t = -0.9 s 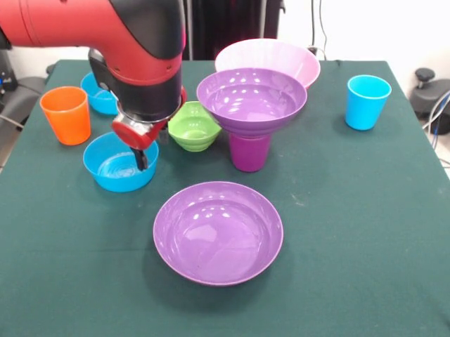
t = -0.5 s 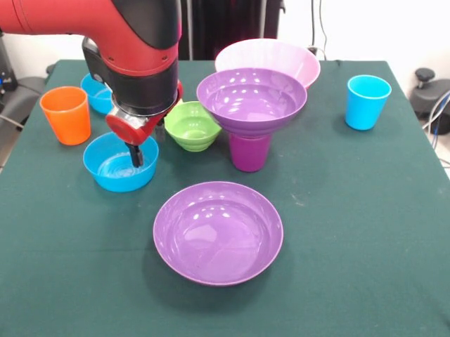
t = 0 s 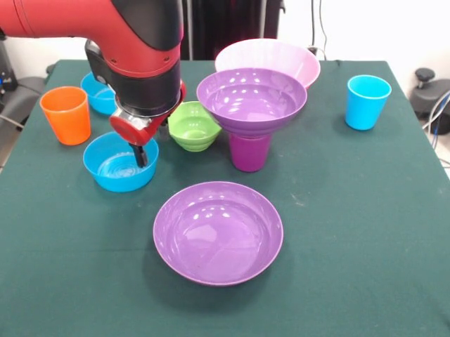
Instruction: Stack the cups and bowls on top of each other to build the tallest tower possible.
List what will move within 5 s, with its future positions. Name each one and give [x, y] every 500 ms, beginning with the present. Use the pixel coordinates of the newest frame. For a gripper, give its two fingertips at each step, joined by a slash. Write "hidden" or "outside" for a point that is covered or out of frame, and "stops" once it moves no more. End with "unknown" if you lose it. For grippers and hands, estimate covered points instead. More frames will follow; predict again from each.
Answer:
gripper: [166, 138]/[150, 157] [173, 122]/[158, 141] [163, 108]/[149, 126] [163, 117]/[148, 135] [173, 127]/[158, 145] [183, 125]/[170, 143] [186, 123]/[173, 141] [181, 125]/[168, 143] [179, 126]/[167, 144] [192, 128]/[180, 145] [198, 125]/[188, 143]

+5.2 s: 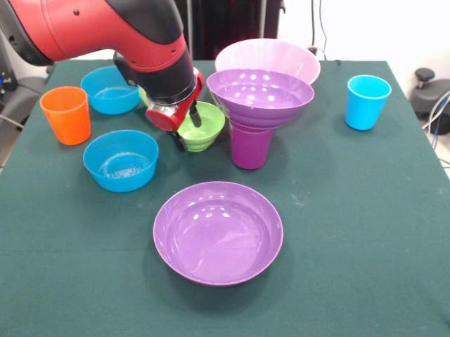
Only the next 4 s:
gripper: [198, 125]/[188, 143] [197, 125]/[187, 143] [194, 125]/[185, 143] [191, 125]/[182, 143] [195, 125]/[186, 143] [201, 126]/[193, 144] [201, 126]/[193, 144] [194, 128]/[187, 146] [186, 127]/[179, 145]

